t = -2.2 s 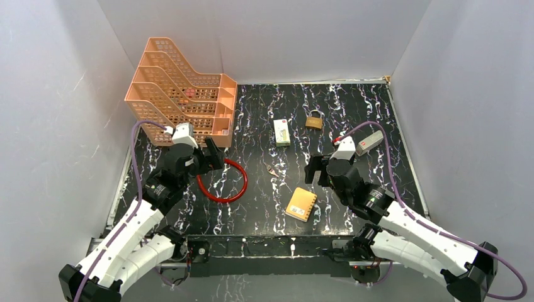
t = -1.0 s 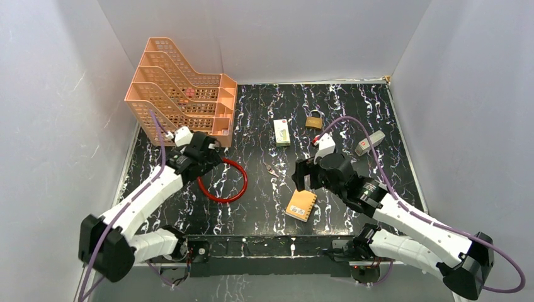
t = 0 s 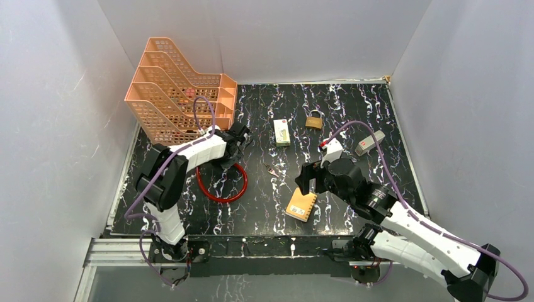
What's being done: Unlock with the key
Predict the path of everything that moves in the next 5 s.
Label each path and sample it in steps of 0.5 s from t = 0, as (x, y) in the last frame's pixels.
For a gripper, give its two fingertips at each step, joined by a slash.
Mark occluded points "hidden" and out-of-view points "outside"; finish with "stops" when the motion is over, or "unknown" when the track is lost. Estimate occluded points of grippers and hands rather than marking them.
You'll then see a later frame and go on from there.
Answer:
red cable lock: (222, 180) (217, 185) (213, 192) (221, 198) (226, 199) (227, 198) (228, 197) (225, 199) (219, 202) (222, 198) (224, 197)
robot's left gripper: (220, 169)/(232, 161) (228, 167)/(231, 165) (228, 183)/(229, 182) (242, 192)/(244, 192) (239, 198)/(253, 199) (242, 173)/(256, 171) (238, 175)/(248, 172) (242, 177)/(245, 177) (244, 187)/(246, 188) (245, 185)/(248, 186) (245, 184)/(248, 184)
robot's right gripper: (296, 178)/(317, 171) (300, 179)/(321, 172) (301, 178)/(322, 172) (300, 179)/(321, 172) (301, 181)/(322, 175) (302, 181)/(323, 175) (299, 182)/(320, 176) (298, 184)/(318, 178) (292, 187)/(312, 181) (268, 185)/(284, 185) (251, 172)/(265, 175)

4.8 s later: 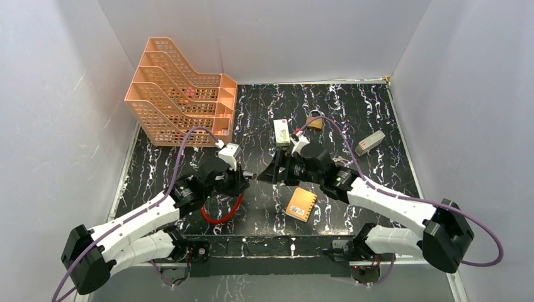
red cable lock: (224, 197) (224, 197) (224, 197) (224, 197) (230, 196) (233, 185) (241, 157) (241, 142) (246, 132) (250, 134) (242, 149)
robot's left gripper: (245, 183)/(248, 184) (246, 184)/(248, 184) (246, 184)/(249, 185) (236, 181)/(253, 185) (237, 180)/(249, 176) (238, 174)/(246, 171) (255, 172)/(262, 165) (258, 164)/(264, 154) (262, 155)/(270, 144) (237, 156)/(243, 151) (260, 150)/(272, 146)
robot's right gripper: (258, 177)/(273, 178) (249, 171)/(261, 175) (247, 175)/(254, 177) (248, 178)/(252, 179) (254, 179)/(256, 180) (263, 171)/(264, 172) (271, 151)/(273, 154) (270, 144)/(271, 146) (270, 149)/(271, 151) (275, 148)/(276, 149) (270, 160)/(270, 160)

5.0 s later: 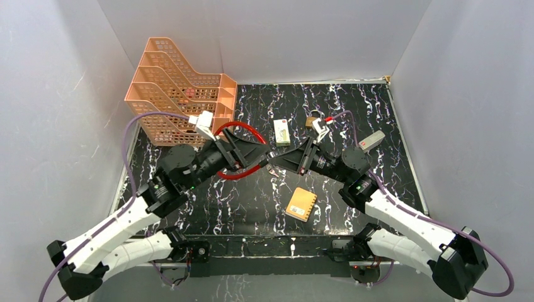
red cable lock: (240, 151) (239, 168) (236, 168) (234, 166) (223, 170) (220, 190) (231, 192) (228, 191) (214, 196) (206, 199) (203, 201)
robot's left gripper: (257, 149)/(269, 145) (263, 157)/(270, 154) (268, 157)/(272, 154) (272, 151)/(273, 150) (258, 154)/(259, 152) (253, 176)/(253, 173) (265, 179)/(264, 176) (255, 177)/(255, 174) (241, 183)/(243, 180) stops
robot's right gripper: (270, 158)/(270, 159) (271, 159)/(271, 159) (272, 157)/(271, 157) (273, 156)/(272, 156) (275, 162)/(275, 160) (285, 159)/(299, 155) (288, 169)/(303, 163) (281, 169)/(292, 165) (268, 165)/(277, 163) (304, 141)/(314, 143) (317, 141)/(328, 145)

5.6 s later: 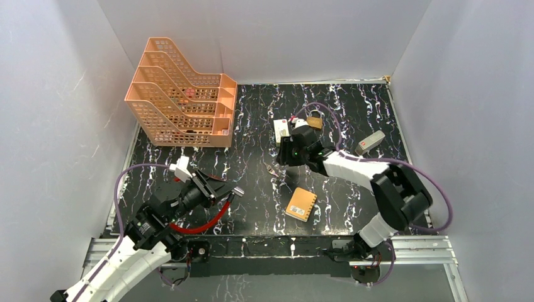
red cable lock: (199, 204) (196, 206) (195, 206) (195, 206) (194, 206) (195, 205) (199, 200) (212, 184) (218, 186) (221, 188) (223, 189)
small metal keys on a ring: (273, 171) (273, 171) (273, 171) (273, 171) (273, 171) (273, 170) (274, 171) (278, 184) (277, 195) (275, 200) (273, 201)
robot's left gripper: (233, 186)/(235, 183) (231, 189)/(233, 186) (230, 190)/(232, 186) (230, 190)/(232, 186) (230, 189)/(232, 186) (229, 190)/(231, 186) (234, 178)/(236, 175) (249, 165)/(250, 162) (252, 170)/(252, 166) (255, 173)/(254, 170) (257, 177)/(256, 173)
robot's right gripper: (277, 159)/(287, 159) (268, 165)/(276, 164) (267, 164)/(274, 164) (266, 165)/(270, 164) (266, 166)/(271, 166) (268, 167)/(268, 167) (270, 161)/(270, 161) (277, 183)/(277, 183) (275, 192)/(275, 192) (275, 199)/(275, 199) (274, 199)/(274, 199)

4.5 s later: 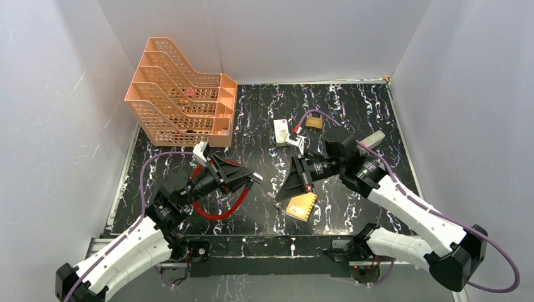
small metal keys on a ring: (275, 200) (273, 201) (272, 200) (271, 198) (270, 198) (269, 197) (268, 196) (266, 194) (264, 191) (262, 188) (260, 187)
robot's right gripper: (275, 198)/(275, 198) (274, 199)/(274, 199) (272, 197)/(272, 197) (272, 196)/(272, 196) (270, 194)/(270, 194) (270, 193)/(270, 193) (269, 192)/(269, 192) (267, 189)/(267, 189) (265, 186)/(265, 186) (262, 182)/(262, 182) (261, 179)/(264, 180)

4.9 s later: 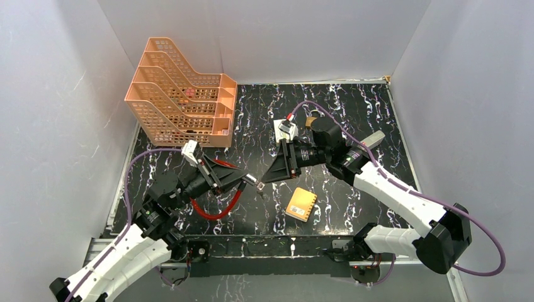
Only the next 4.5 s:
robot's right gripper: (261, 179)/(264, 180) (262, 183)/(265, 184) (260, 183)/(263, 183) (259, 181)/(260, 181) (258, 180)/(258, 180) (257, 179)/(261, 179) (264, 170)/(269, 167) (260, 170)/(263, 169) (258, 175)/(260, 174) (260, 175)/(260, 175)

